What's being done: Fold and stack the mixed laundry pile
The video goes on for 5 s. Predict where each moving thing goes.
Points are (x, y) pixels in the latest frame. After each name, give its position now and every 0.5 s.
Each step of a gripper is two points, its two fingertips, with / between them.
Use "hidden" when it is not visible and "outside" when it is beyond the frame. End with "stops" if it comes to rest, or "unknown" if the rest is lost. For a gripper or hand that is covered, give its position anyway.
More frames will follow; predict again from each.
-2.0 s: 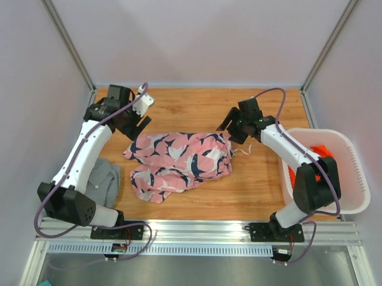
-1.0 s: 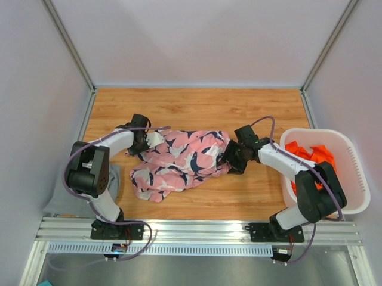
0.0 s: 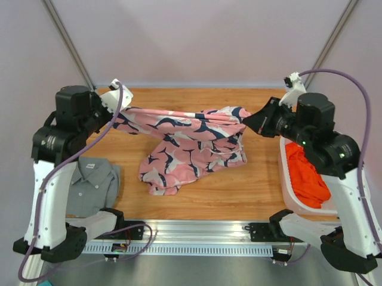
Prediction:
pink shark-print shorts: (188, 144) (189, 147) (190, 149) (191, 152) (191, 151) (191, 151) (189, 145) (186, 136) stops
robot's left gripper: (100, 109)/(100, 109) (77, 97)/(77, 97) (124, 68)/(124, 68) (132, 97)/(143, 107) (163, 180)/(165, 195) (162, 196)/(161, 213) (162, 198)/(162, 210) (147, 166)/(147, 166) (135, 135)/(141, 146) (131, 139)/(140, 141) (141, 151)/(149, 150)
robot's right gripper: (246, 119)/(246, 119) (252, 119)/(252, 119) (242, 102)/(242, 102) (242, 112)/(253, 118) (246, 166)/(257, 171) (241, 163)/(249, 169) (243, 161)/(246, 163) (243, 141)/(243, 141) (239, 135)/(239, 135) (239, 140)/(239, 140) (239, 141)/(239, 141)

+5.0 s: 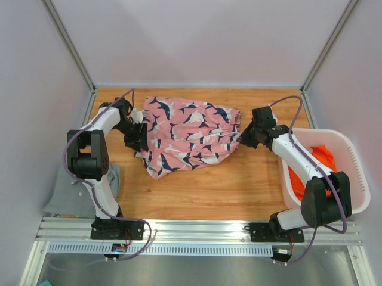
pink shark-print shorts: (186, 134) (185, 128) (181, 100) (188, 80) (200, 133) (192, 151) (186, 142) (195, 135) (199, 135) (202, 136) (203, 136)
robot's left gripper: (141, 151)/(149, 150) (144, 152)/(144, 152) (116, 61)/(116, 61) (112, 67)/(112, 67) (121, 149)/(121, 149) (114, 152)/(114, 152) (148, 101)/(148, 101) (170, 83)/(170, 83) (176, 90)/(176, 90) (170, 84)/(184, 94) (149, 94)/(164, 102)
robot's right gripper: (239, 141)/(239, 141) (240, 140)/(240, 140) (243, 56)/(243, 56) (255, 65)/(255, 65) (241, 174)/(241, 174) (237, 181)/(238, 181) (247, 157)/(247, 157) (253, 154)/(253, 154) (256, 150)/(256, 150) (251, 128)/(260, 136) (223, 130)/(223, 130)

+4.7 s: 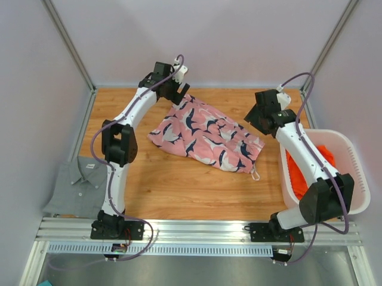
pink shark-print shorts: (203, 136) (203, 136) (200, 148) (194, 181) (194, 181) (194, 181) (193, 177) (191, 169) (189, 166) stops
robot's left gripper: (167, 90)/(181, 100) (142, 101)/(157, 109) (130, 123)/(145, 128) (132, 143)/(144, 147) (143, 150)/(154, 153) (150, 153)/(153, 154) (156, 138)/(156, 138) (156, 128)/(156, 128) (153, 129)/(159, 131) (142, 125)/(152, 127) (151, 143)/(160, 146)
robot's right gripper: (250, 120)/(259, 127) (213, 137)/(213, 137) (206, 161)/(206, 161) (201, 184)/(203, 183) (243, 161)/(256, 164) (251, 169)/(259, 172) (255, 169)/(255, 169) (256, 167)/(256, 167) (255, 166)/(257, 166) (247, 157)/(259, 163) (234, 180)/(245, 188)

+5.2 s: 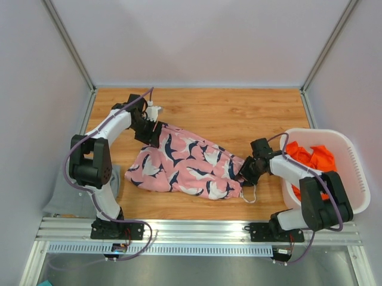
pink shark-print shorts: (187, 165) (197, 161) (201, 159) (194, 159) (191, 160) (190, 160) (190, 160) (190, 160) (192, 159) (194, 159) (197, 160)
robot's left gripper: (150, 144)/(159, 147) (150, 146)/(159, 149) (159, 154)/(165, 157) (166, 159)/(167, 159) (167, 159)/(168, 159) (153, 146)/(158, 148) (178, 142)/(181, 144) (165, 163)/(169, 165) (153, 139)/(168, 142) (164, 155)/(178, 155) (178, 157)/(178, 157)
robot's right gripper: (234, 181)/(238, 185) (246, 170)/(246, 170) (254, 147)/(254, 147) (199, 142)/(199, 142) (177, 147)/(184, 148) (177, 141)/(185, 142) (203, 167)/(203, 167) (208, 175)/(208, 175) (211, 162)/(211, 162) (219, 160)/(219, 160) (223, 161)/(224, 161)

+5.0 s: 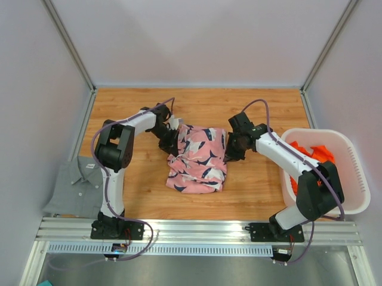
pink shark-print shorts: (198, 160) (177, 164) (152, 163) (125, 161) (96, 158) (82, 175) (80, 185) (79, 189) stops
robot's left gripper: (178, 157)/(178, 157) (158, 153)/(158, 153) (133, 152)/(133, 152) (114, 150)/(114, 150) (79, 150)/(79, 150) (55, 186)/(55, 186) (62, 213)/(68, 209) (29, 198)/(30, 197) (59, 210)/(59, 210) (58, 201)/(59, 200) (103, 184)/(103, 184)
robot's right gripper: (225, 160)/(225, 160) (231, 157)/(232, 157) (234, 156)/(235, 157) (234, 157)/(235, 158) (233, 157)/(233, 157) (230, 159)/(231, 159) (229, 158)/(229, 158) (229, 157)/(229, 158) (228, 155)/(228, 155) (228, 155)/(229, 155) (238, 146)/(238, 146)

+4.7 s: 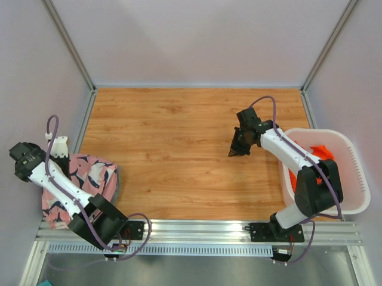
orange garment: (311, 173) (311, 173) (311, 173) (311, 173) (306, 161) (280, 109) (242, 93) (197, 142) (198, 155) stops
robot's left gripper: (70, 179)/(71, 179) (109, 184)/(110, 184) (86, 146)/(102, 151) (122, 114)/(139, 126) (119, 115)/(136, 128) (121, 117)/(138, 130) (121, 117)/(138, 130) (124, 128)/(139, 139) (148, 139)/(159, 146) (165, 138)/(174, 141) (175, 138)/(175, 138)
robot's right gripper: (230, 155)/(230, 155) (244, 138)/(244, 138) (292, 126)/(305, 139) (303, 162)/(311, 175) (312, 163)/(313, 163) (343, 93)/(343, 93) (247, 49)/(247, 49) (223, 114)/(234, 120) (206, 141)/(219, 143) (223, 171)/(223, 171) (223, 180)/(223, 180)

